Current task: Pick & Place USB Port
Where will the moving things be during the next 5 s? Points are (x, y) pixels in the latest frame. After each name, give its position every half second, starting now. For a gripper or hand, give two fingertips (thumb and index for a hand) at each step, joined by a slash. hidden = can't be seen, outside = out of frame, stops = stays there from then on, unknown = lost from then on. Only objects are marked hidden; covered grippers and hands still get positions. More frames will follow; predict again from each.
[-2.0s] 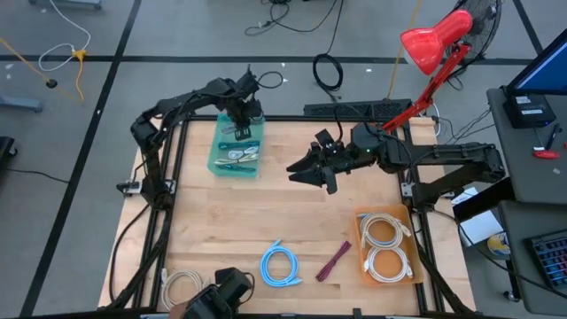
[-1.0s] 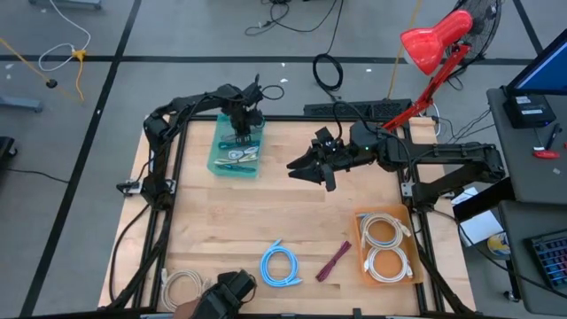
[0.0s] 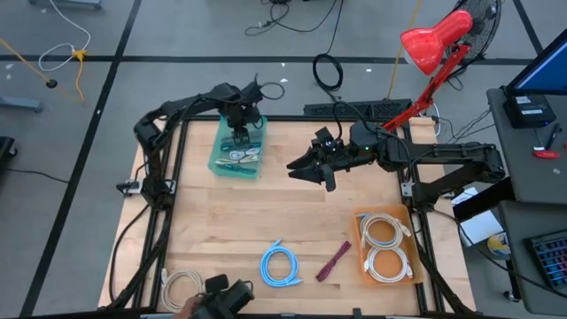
beige coiled cable: (183, 291) (183, 291) (183, 291) (183, 291) (183, 291) (183, 291) (183, 291) (183, 291) (200, 259) (217, 228) (238, 171)
robot's left gripper: (237, 128)/(240, 136) (238, 133)/(241, 141) (236, 174)/(239, 184) (232, 196)/(235, 206) (211, 224)/(213, 234) (195, 244)/(195, 255) (185, 262)/(183, 274) (185, 268)/(183, 279) (184, 268)/(184, 269) (210, 226)/(211, 227) (237, 163)/(239, 164)
robot's right gripper: (289, 174)/(287, 167) (290, 177)/(288, 171) (290, 180)/(289, 173) (296, 188)/(296, 182) (298, 192)/(299, 186) (298, 191)/(299, 185) (297, 190)/(299, 183) (297, 190)/(299, 183) (297, 189)/(298, 182) (294, 171)/(299, 165) (291, 151)/(297, 147)

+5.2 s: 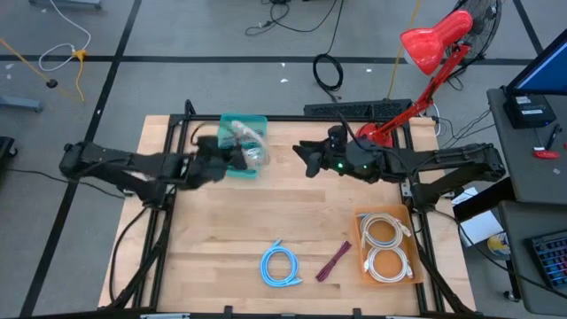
beige coiled cable: (247, 145) (264, 137) (281, 130) (292, 124) (285, 128) (281, 130) (281, 133) (282, 140) (281, 152) (289, 181) (312, 239)
robot's left gripper: (240, 144)/(242, 145) (268, 105)/(269, 105) (279, 108)/(280, 109) (275, 124)/(277, 125) (266, 126)/(268, 127) (259, 124)/(261, 125) (264, 127)/(266, 128) (266, 131)/(267, 131) (250, 136)/(256, 141) (259, 139)/(264, 146) (262, 167)/(265, 174)
robot's right gripper: (293, 147)/(299, 143) (297, 137)/(306, 132) (301, 133)/(310, 128) (301, 133)/(308, 129) (302, 133)/(306, 130) (297, 138)/(302, 134) (295, 140)/(303, 134) (295, 142)/(297, 140) (296, 163)/(297, 162) (302, 198)/(302, 197) (322, 249)/(321, 248)

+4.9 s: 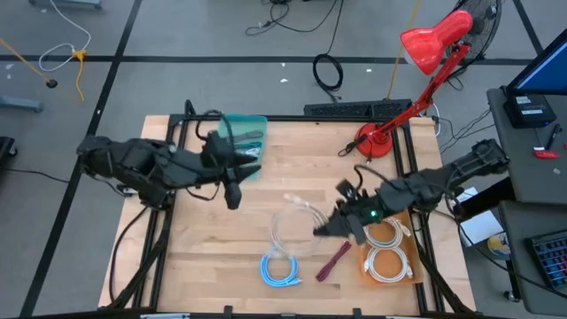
beige coiled cable: (299, 229) (359, 269) (381, 261) (378, 263) (381, 262) (384, 262) (386, 265) (387, 268) stops
robot's left gripper: (259, 158)/(263, 165) (278, 224)/(281, 231) (280, 252)/(283, 260) (278, 255)/(281, 263) (278, 256)/(281, 263) (279, 254)/(282, 261) (280, 252)/(283, 259) (281, 248)/(284, 255) (281, 246)/(285, 254) (286, 236)/(289, 243) (299, 210)/(302, 218)
robot's right gripper: (313, 231)/(313, 230) (378, 276)/(378, 275) (391, 262)/(392, 261) (391, 265)/(391, 265) (398, 256)/(398, 256) (403, 253)/(403, 253) (403, 265)/(404, 265) (404, 270)/(408, 267) (405, 272)/(412, 267) (404, 263)/(410, 259) (373, 221)/(376, 219)

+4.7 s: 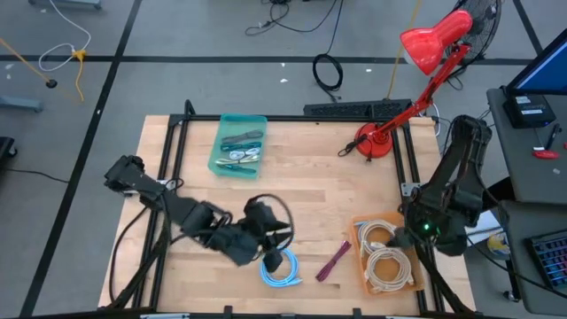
maroon bundled cable: (333, 261) (333, 261) (333, 261) (333, 261) (333, 261) (333, 261) (333, 261) (333, 261) (333, 261) (330, 258) (318, 238)
robot's left gripper: (291, 226)/(294, 233) (299, 198)/(302, 205) (293, 155)/(296, 161) (276, 183)/(277, 190) (262, 193)/(263, 201) (263, 187)/(264, 194) (263, 186)/(264, 193) (262, 185)/(264, 193) (261, 190)/(262, 197) (268, 205)/(269, 212) (272, 203)/(274, 210)
robot's right gripper: (388, 247)/(393, 245) (367, 205)/(370, 203) (348, 170)/(351, 167) (319, 186)/(319, 182) (321, 213)/(319, 207) (326, 227)/(324, 219) (341, 255)/(338, 246) (344, 253)/(341, 243) (341, 261)/(338, 251) (339, 254)/(337, 245) (331, 239)/(331, 237)

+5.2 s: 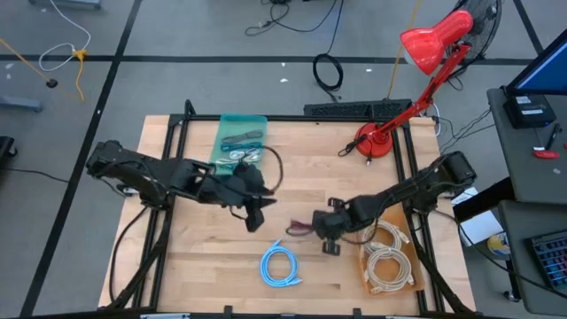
maroon bundled cable: (313, 229) (307, 160) (313, 148) (313, 145) (314, 143) (312, 143) (308, 146) (308, 145) (307, 140) (288, 135) (266, 131)
robot's left gripper: (274, 193)/(276, 200) (255, 160)/(257, 167) (284, 147)/(284, 154) (303, 133)/(302, 138) (305, 133)/(304, 138) (311, 136)/(309, 143) (311, 138)/(310, 145) (311, 146)/(311, 147) (308, 139)/(308, 140) (276, 113)/(276, 113) (247, 110)/(247, 111)
robot's right gripper: (324, 230)/(324, 229) (308, 174)/(308, 173) (310, 163)/(310, 163) (311, 160)/(311, 159) (312, 157)/(312, 157) (312, 158)/(312, 158) (307, 161)/(307, 160) (308, 159)/(307, 159) (313, 161)/(308, 155) (320, 165)/(312, 155) (318, 163)/(312, 154)

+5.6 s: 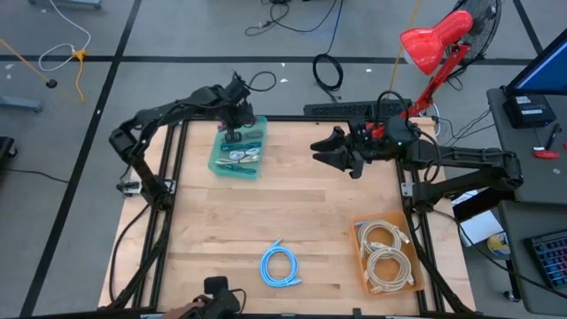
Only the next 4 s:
human hand: (200, 305)/(210, 297) (198, 300)/(209, 291) (195, 294)/(208, 285) (194, 292)/(207, 283) (194, 301)/(206, 292) outside outside outside outside
robot's left gripper: (239, 122)/(239, 123) (245, 123)/(245, 124) (242, 122)/(242, 123) (242, 122)/(242, 124) (242, 122)/(244, 128) (257, 133)/(259, 139) (281, 168)/(283, 173) (289, 218)/(293, 224) (279, 256)/(283, 263)
robot's right gripper: (313, 155)/(309, 147) (311, 150)/(309, 143) (311, 146)/(310, 139) (311, 143)/(310, 136) (311, 143)/(310, 136) (310, 150)/(309, 144) (313, 170)/(310, 163) (320, 193)/(314, 185) (324, 227)/(317, 217)

